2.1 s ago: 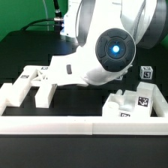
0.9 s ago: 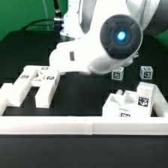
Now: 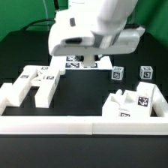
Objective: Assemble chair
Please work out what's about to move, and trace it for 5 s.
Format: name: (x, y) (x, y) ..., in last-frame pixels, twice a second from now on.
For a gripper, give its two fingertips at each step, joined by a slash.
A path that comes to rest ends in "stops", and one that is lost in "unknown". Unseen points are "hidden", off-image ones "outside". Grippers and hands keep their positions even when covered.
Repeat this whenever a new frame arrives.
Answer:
white chair leg: (88, 60) (89, 64) (93, 60) (98, 59) (103, 58) (106, 62) (110, 69) (116, 78) (116, 81) (115, 85) (114, 88)
gripper: (82, 59)/(94, 59) (83, 60)/(95, 59) (86, 49)/(100, 49) (89, 49)/(103, 49) (97, 45)/(111, 45) (103, 52)/(117, 52) (101, 54)/(116, 53) (109, 64)/(123, 63) (108, 67)/(122, 67) (107, 73)/(121, 73) (106, 75)/(120, 75)

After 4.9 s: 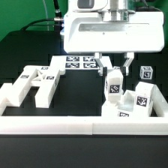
white chair leg: (114, 88) (114, 90) (115, 92) (113, 91) (113, 91) (113, 91) (113, 91) (112, 90) stops
white chair seat with attached leg: (129, 105) (129, 104) (130, 104) (130, 104) (130, 104) (130, 104) (130, 103) (126, 101) (123, 99) stops
gripper: (107, 75)/(120, 75) (107, 78)/(121, 78) (108, 79)/(122, 79) (99, 79)/(129, 79) (99, 70)/(131, 70) (102, 71)/(133, 69) (107, 75)/(138, 72) (100, 78)/(131, 75) (101, 77)/(132, 74) (98, 80)/(128, 78) (94, 83)/(124, 81)

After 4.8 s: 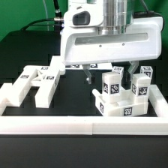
white chair leg: (112, 89) (111, 89) (111, 90) (113, 91) (115, 92) (115, 93) (115, 93) (115, 93) (114, 93) (113, 93) (113, 94)
gripper: (95, 82)/(125, 80) (101, 83)/(118, 81) (104, 84)/(118, 84) (108, 85)/(121, 87) (112, 84)/(122, 88) (104, 83)/(130, 89) (101, 85)/(133, 86) (98, 87)/(128, 84) (98, 89)/(124, 84) (105, 88)/(116, 85) (104, 88)/(118, 87)

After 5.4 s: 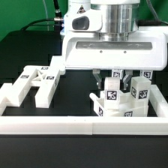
white chair leg: (112, 94) (114, 94) (114, 94) (114, 94) (114, 94) (115, 95) (116, 95) (116, 95) (116, 95) stops
white chair seat with attached leg: (123, 102) (125, 102) (125, 102) (125, 102) (125, 102) (125, 103) (126, 103) (130, 105) (133, 106) stops
gripper: (106, 88)/(120, 89) (109, 87)/(122, 89) (100, 87)/(131, 89) (98, 89)/(129, 87) (100, 90)/(126, 85) (104, 91)/(122, 86) (108, 89)/(118, 87) (107, 89)/(120, 88) (110, 88)/(124, 89) (110, 87)/(128, 90) (103, 88)/(134, 89)

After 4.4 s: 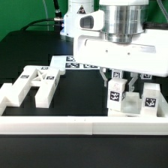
white chair leg: (117, 95) (117, 95) (117, 95) (117, 95) (117, 95) (117, 95) (117, 95) (120, 95) (123, 95) stops
white chair seat with attached leg: (134, 106) (134, 106) (134, 106) (134, 106) (134, 106) (133, 106) (132, 106) (136, 106) (139, 104) stops
gripper: (112, 87)/(126, 90) (103, 87)/(134, 89) (104, 90)/(133, 87) (106, 91)/(129, 85) (106, 92)/(124, 84) (111, 90)/(119, 86) (110, 89)/(122, 88) (115, 88)/(129, 89) (118, 87)/(132, 90) (112, 86)/(139, 91) (109, 88)/(141, 88)

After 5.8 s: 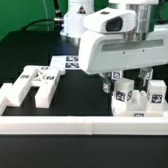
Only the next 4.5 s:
gripper: (111, 90)/(136, 86) (115, 90)/(131, 87) (118, 89)/(130, 87) (117, 88)/(131, 89) (119, 87)/(132, 90) (113, 86)/(138, 91) (109, 88)/(140, 89) (109, 90)/(138, 87) (112, 91)/(134, 86) (118, 89)/(129, 87)

